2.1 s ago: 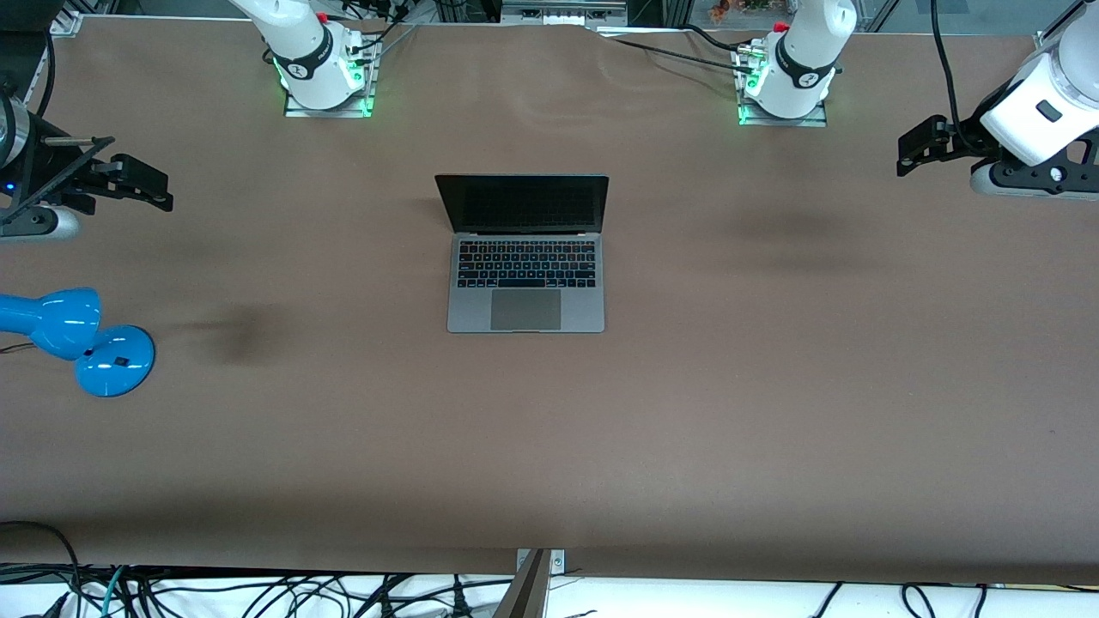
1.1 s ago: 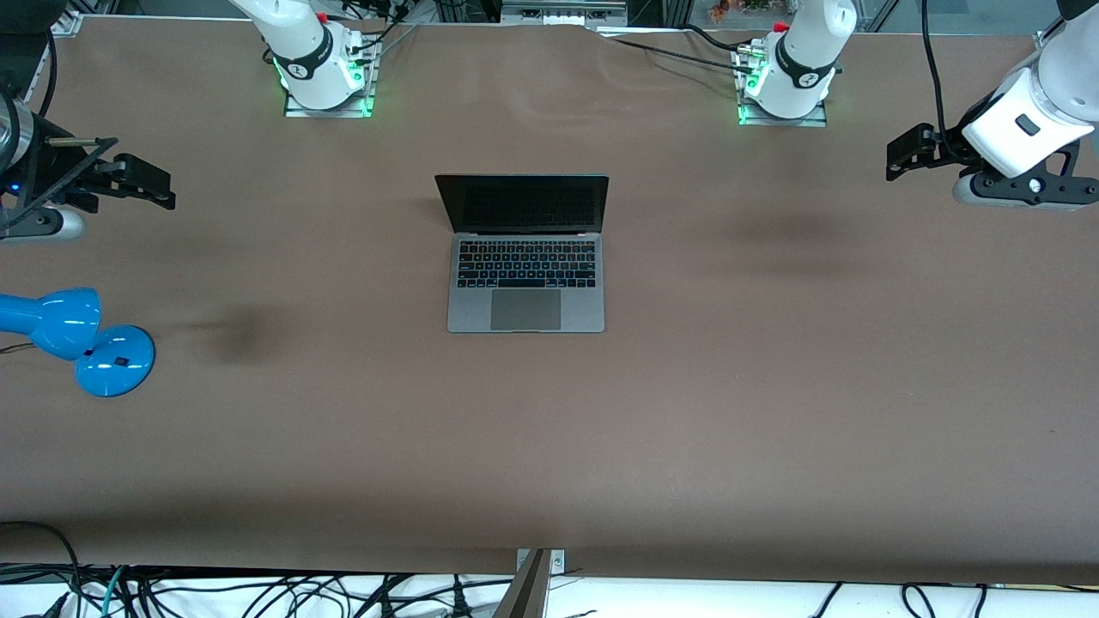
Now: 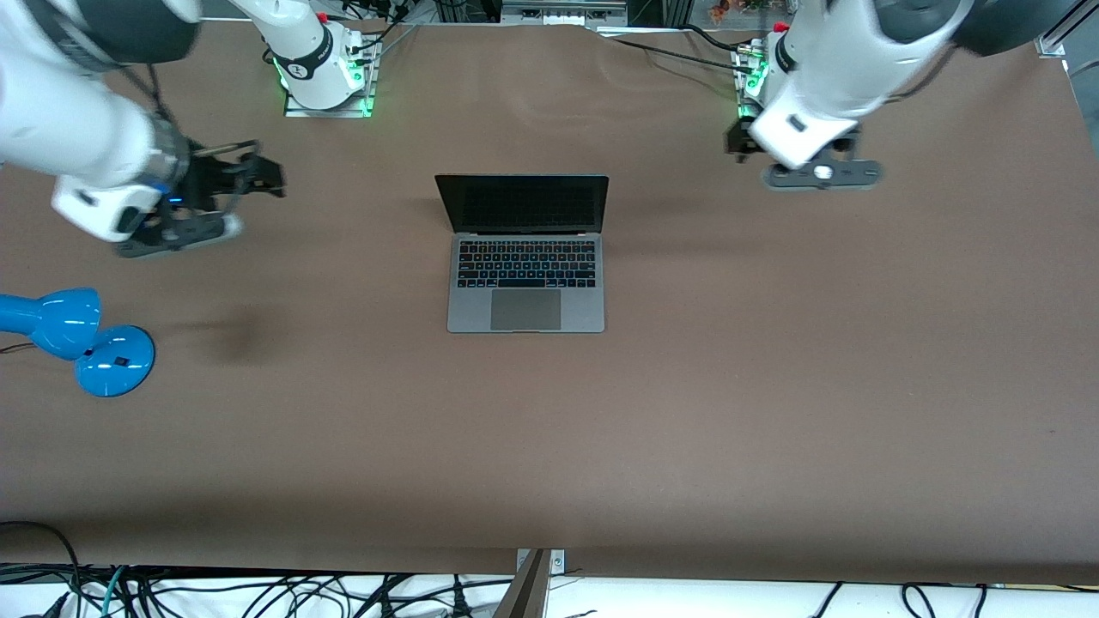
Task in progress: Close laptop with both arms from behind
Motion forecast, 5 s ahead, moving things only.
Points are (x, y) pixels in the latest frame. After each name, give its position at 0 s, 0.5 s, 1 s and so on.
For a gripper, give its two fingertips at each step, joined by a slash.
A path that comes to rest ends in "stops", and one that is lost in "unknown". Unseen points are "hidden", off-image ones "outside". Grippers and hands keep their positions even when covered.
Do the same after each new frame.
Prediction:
grey laptop: (524, 254) (524, 254) (524, 254) (524, 254) (524, 254) (524, 256) (524, 261) (524, 268) (525, 276) stops
robot's left gripper: (737, 156)/(801, 154) (658, 166)/(716, 159) (602, 166)/(655, 155) (582, 146)/(618, 139) (587, 144)/(588, 144) (584, 150)/(584, 150) (588, 169)/(588, 168) (591, 204)/(592, 204) (588, 218)/(589, 218) (593, 225)/(593, 225) (594, 234)/(594, 234)
robot's right gripper: (222, 206)/(283, 191) (328, 187)/(380, 180) (394, 155)/(419, 155) (428, 139)/(440, 138) (439, 150)/(449, 151) (449, 161)/(459, 162) (450, 172)/(461, 172) (450, 192)/(461, 192) (450, 219)/(457, 219) (443, 233)/(444, 233) (446, 252)/(446, 252)

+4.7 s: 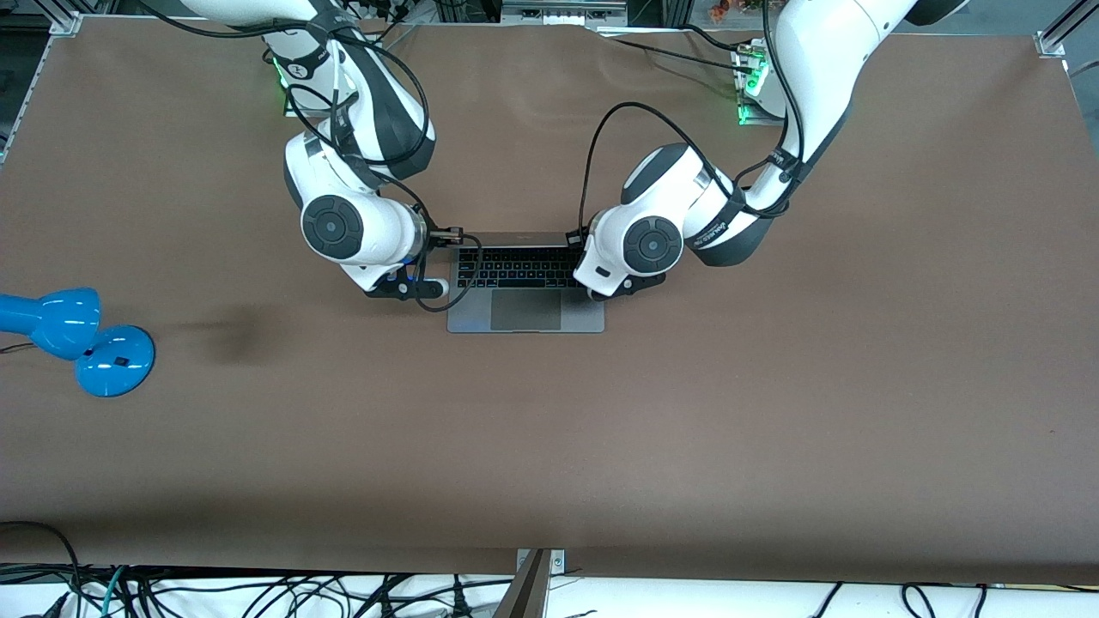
robot's left gripper: (592, 229)/(592, 228) (594, 239)/(594, 239) (593, 255)/(593, 255) (592, 269)/(593, 269) (596, 278)/(596, 278) (595, 286)/(595, 286) (595, 288)/(595, 288) (593, 290)/(599, 288) (581, 304)/(616, 293) (603, 285)/(652, 275) (671, 251)/(727, 244)
robot's right gripper: (441, 239)/(442, 239) (451, 262)/(451, 262) (452, 287)/(452, 287) (446, 297)/(446, 297) (448, 310)/(448, 310) (450, 315)/(451, 315) (452, 317)/(452, 317) (454, 320)/(457, 319) (414, 318)/(449, 305) (295, 268)/(351, 255) (190, 205)/(260, 196)

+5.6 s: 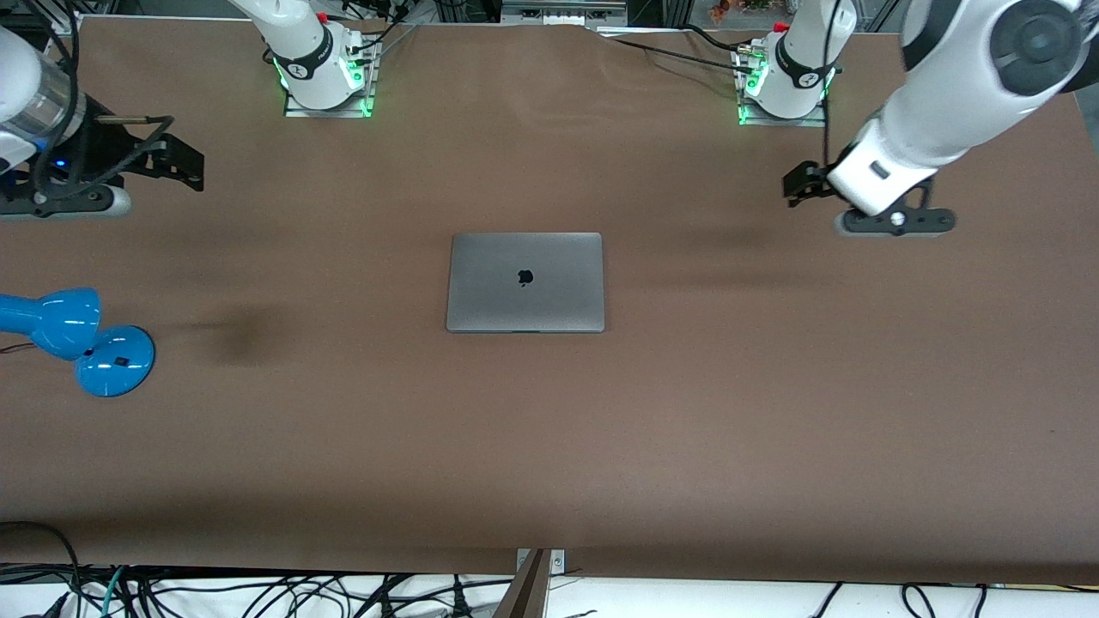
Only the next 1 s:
robot's left gripper: (791, 201)/(854, 200) (860, 164)/(924, 168) (874, 156)/(939, 161)

